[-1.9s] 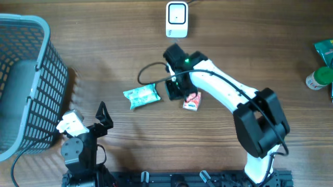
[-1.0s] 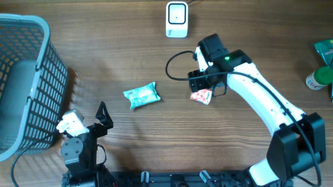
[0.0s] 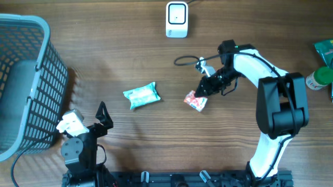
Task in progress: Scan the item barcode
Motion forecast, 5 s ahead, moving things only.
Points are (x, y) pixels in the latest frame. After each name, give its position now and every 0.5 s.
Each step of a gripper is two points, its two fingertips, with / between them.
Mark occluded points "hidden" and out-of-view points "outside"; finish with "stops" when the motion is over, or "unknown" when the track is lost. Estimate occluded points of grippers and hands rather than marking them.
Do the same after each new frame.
small pink packet: (196, 101) (184, 91) (184, 90) (176, 50) (179, 21) (223, 32) (277, 52) (310, 63) stops
teal wipes packet: (142, 96) (142, 96) (142, 96) (142, 96) (142, 96) (142, 96) (142, 96) (142, 96) (142, 96) (137, 102) (147, 98)
robot's right gripper: (196, 95)/(196, 95) (185, 89)/(185, 89) (185, 88)/(185, 88) (180, 41)/(181, 41) (187, 13)/(187, 13) (186, 12)/(187, 11) (308, 34)/(309, 34) (263, 22)/(285, 33) (141, 87)/(158, 86) (143, 100)/(144, 100) (170, 101)/(171, 102)

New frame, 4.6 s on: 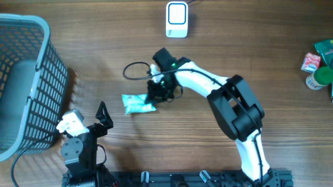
teal wipes packet: (138, 103) (150, 97) (162, 90) (162, 61) (166, 35) (182, 22) (209, 17) hidden (292, 53) stops
robot's right gripper: (148, 103)/(149, 103) (171, 103)/(171, 103) (170, 88)/(171, 88) (167, 69)/(167, 68) (182, 18)/(183, 18) (189, 15)/(189, 14) (199, 19)/(199, 18) (296, 50)/(296, 50) (294, 2)/(332, 6) (313, 60)/outside (258, 93)/(299, 81)

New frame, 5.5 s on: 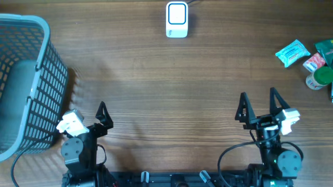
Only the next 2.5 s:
robot's left gripper: (78, 112)/(102, 103) (78, 112)/(102, 103) (78, 112)/(102, 103) (78, 112)/(102, 103) (88, 100)/(113, 98) (89, 99)/(117, 99)
robot's right gripper: (243, 93)/(270, 88) (241, 94)/(266, 95) stops

